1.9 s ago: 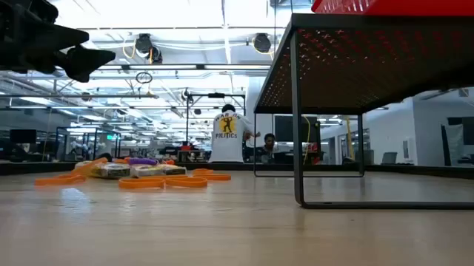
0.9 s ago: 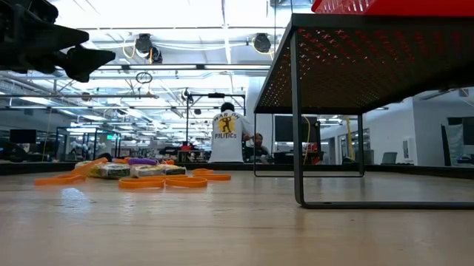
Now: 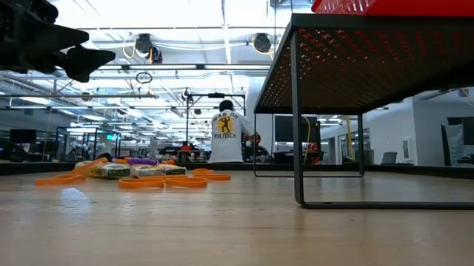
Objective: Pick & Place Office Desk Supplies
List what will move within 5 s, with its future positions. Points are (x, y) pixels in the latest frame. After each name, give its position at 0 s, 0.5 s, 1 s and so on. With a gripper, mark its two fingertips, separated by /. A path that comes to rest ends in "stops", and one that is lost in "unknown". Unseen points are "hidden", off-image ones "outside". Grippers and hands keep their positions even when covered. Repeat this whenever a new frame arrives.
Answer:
robot's left gripper: (115, 55)/(89, 36) (115, 55)/(90, 36) (115, 55)/(90, 36) (116, 30)/(100, 2) (89, 83)/(106, 65) (118, 92)/(130, 67) (109, 151)/(138, 140) (121, 157)/(148, 147) (125, 158)/(144, 154) (118, 161)/(137, 158) (123, 159)/(129, 158)

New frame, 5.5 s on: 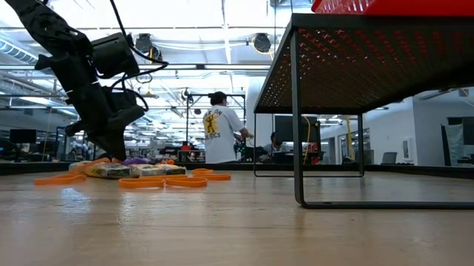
orange rubber band: (118, 163) (119, 163) (120, 164) (121, 164) (121, 164) (121, 164) (127, 151) (134, 139) (152, 104) (165, 65) (174, 53)
robot's left gripper: (126, 158)/(126, 158) (137, 138)/(137, 138) (132, 140)/(136, 138) (103, 158)/(123, 153) (114, 166)/(133, 161) (115, 167)/(127, 164) (121, 165)/(122, 165) (140, 139)/(140, 139) (155, 96)/(155, 96) (174, 46)/(174, 45) (180, 43)/(180, 43)

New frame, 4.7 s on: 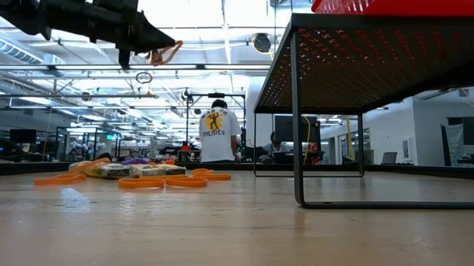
orange rubber band: (167, 53) (178, 52) (195, 44) (215, 34) (224, 36) (224, 36) (224, 40) (224, 41) hidden hidden hidden
robot's left gripper: (175, 42)/(175, 41) (184, 42)/(184, 42) (196, 33)/(196, 33) (225, 24)/(226, 24) (228, 25)/(228, 24) (229, 26)/(229, 25) (229, 26)/(229, 26) (227, 27)/(228, 22) (214, 36)/(220, 22) (215, 42)/(221, 29) (214, 45)/(220, 32)
robot's right gripper: (352, 106)/(351, 110) (352, 104)/(351, 108) (351, 74)/(353, 79) (347, 57)/(345, 67) (291, 21)/(289, 37) (233, 32)/(234, 47) (227, 37)/(228, 45) (230, 40)/(230, 40) (280, 38)/(280, 38) (304, 58)/(303, 61) (311, 54)/(306, 66)

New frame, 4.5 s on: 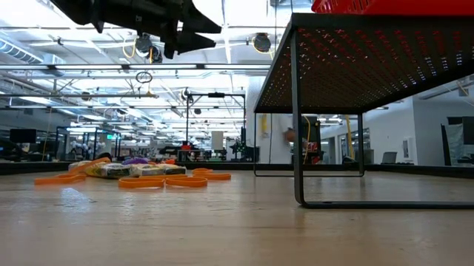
orange rubber band: (89, 166) (89, 166) (89, 166) (89, 166) (89, 166) (89, 166) (89, 166) (89, 166) (88, 167) (100, 156) (134, 123)
yellow snack packet: (90, 169) (90, 169) (90, 169) (90, 169) (90, 169) (90, 169) (90, 169) (90, 169) (90, 169) (105, 154) (142, 117)
robot's left gripper: (215, 42)/(221, 29) (214, 45)/(220, 32) (213, 49)/(219, 36) (212, 50)/(219, 38) (212, 52)/(219, 39) (206, 68)/(213, 58) (142, 126)/(154, 123) (95, 149)/(111, 151) (92, 166)/(111, 165) (83, 174)/(97, 175) (126, 144)/(131, 142)
robot's right gripper: (304, 58)/(303, 61) (311, 54)/(306, 66) (325, 57)/(319, 71) (326, 56)/(320, 70) (323, 51)/(317, 67) (326, 38)/(316, 55) (336, 24)/(329, 38) (331, 35)/(325, 47) stops

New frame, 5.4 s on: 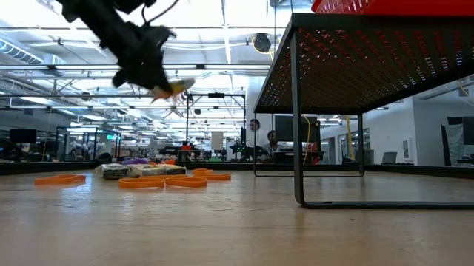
orange rubber band: (162, 96) (143, 112) (114, 150) (109, 161) (110, 162) (110, 162) (109, 162) (108, 161) (105, 163) (101, 166) (98, 168)
yellow snack packet: (173, 88) (159, 104) (138, 143) (135, 155) stops
robot's left gripper: (169, 94)/(174, 91) (140, 119)/(143, 117) (126, 152)/(131, 152) (123, 156)/(133, 156) (119, 142)/(128, 142) (88, 162)/(96, 162) (96, 162)/(99, 162) (98, 162)/(99, 162) (99, 159)/(104, 160) (104, 150)/(110, 148) (92, 154)/(97, 153)

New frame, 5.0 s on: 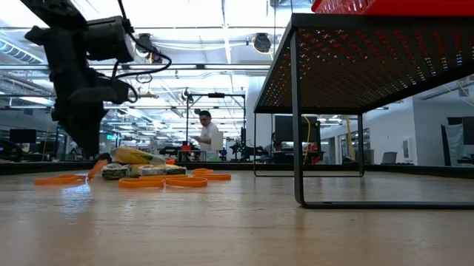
orange rubber band: (98, 168) (98, 168) (96, 168) (102, 157) (137, 132) (196, 51) (221, 24) (248, 16) (250, 25) (249, 22) (251, 21)
yellow snack packet: (136, 156) (136, 156) (136, 156) (144, 157) (151, 157) stops
green and white snack packet: (113, 171) (113, 171) (113, 171) (114, 169) (127, 166) (98, 172) stops
orange rubber band: (166, 163) (166, 163) (166, 163) (172, 165) (182, 168) stops
robot's left gripper: (92, 154)/(97, 153) (97, 164)/(99, 165) (94, 173)/(95, 173) (116, 161)/(116, 161) (144, 117)/(144, 117) (196, 43)/(196, 42) (221, 17)/(221, 17) (243, 9)/(243, 9) (246, 18)/(246, 18) (245, 18)/(246, 18) (244, 16)/(247, 11)
robot's right gripper: (324, 42)/(318, 53) (324, 42)/(318, 53) (324, 42)/(318, 53) (324, 42)/(318, 53) (323, 40)/(318, 52) (296, 18)/(290, 34) (259, 5)/(251, 27) (242, 15)/(237, 39) (242, 22)/(238, 40) (240, 33)/(240, 35) (243, 35)/(243, 36)

